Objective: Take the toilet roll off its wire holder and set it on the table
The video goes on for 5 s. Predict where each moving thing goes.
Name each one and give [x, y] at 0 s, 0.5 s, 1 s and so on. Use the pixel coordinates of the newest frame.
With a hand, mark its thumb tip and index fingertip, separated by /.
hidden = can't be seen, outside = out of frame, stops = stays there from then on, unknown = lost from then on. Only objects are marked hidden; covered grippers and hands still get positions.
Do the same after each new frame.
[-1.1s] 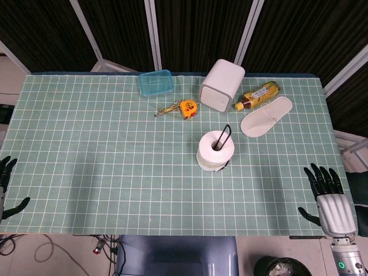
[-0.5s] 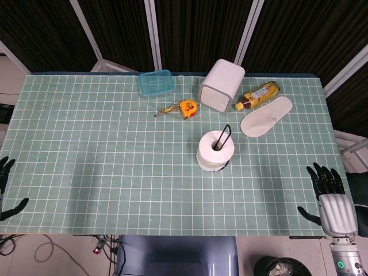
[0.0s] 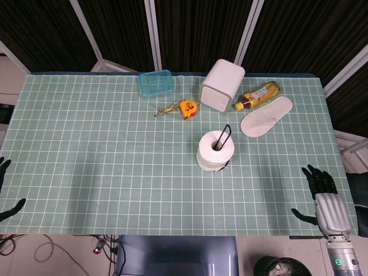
white toilet roll: [215, 151] [215, 151] [215, 151] [215, 151] [215, 151] [215, 150] [213, 149] [214, 145] [217, 136] [233, 113] [260, 97]
black wire roll holder: [216, 149] [216, 149] [216, 149] [216, 149] [216, 149] [216, 149] [214, 147] [211, 144] [210, 142] [213, 140] [218, 138]
right robot hand: [292, 209]/[302, 168] [271, 200]/[285, 161] [244, 184]/[260, 150] [230, 173]/[247, 140] [220, 168]/[238, 137] [213, 167]/[232, 138] [208, 163]/[230, 138] [207, 156]/[231, 136] [210, 150]/[235, 126] [226, 131]/[255, 100] [251, 117]/[286, 84]

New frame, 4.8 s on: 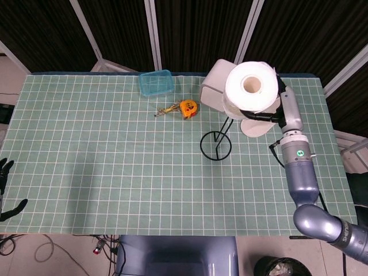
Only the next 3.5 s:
white toilet roll: [250, 90] [275, 109] [280, 142] [250, 177] [226, 181] [215, 188] [219, 187] [219, 190]
right robot hand: [240, 110]/[276, 75] [266, 128]/[301, 96] [273, 160]/[303, 130] [247, 194]/[269, 165] [224, 198]/[242, 168] [213, 205]/[225, 168] [229, 195]/[239, 155] [287, 199]/[302, 152]

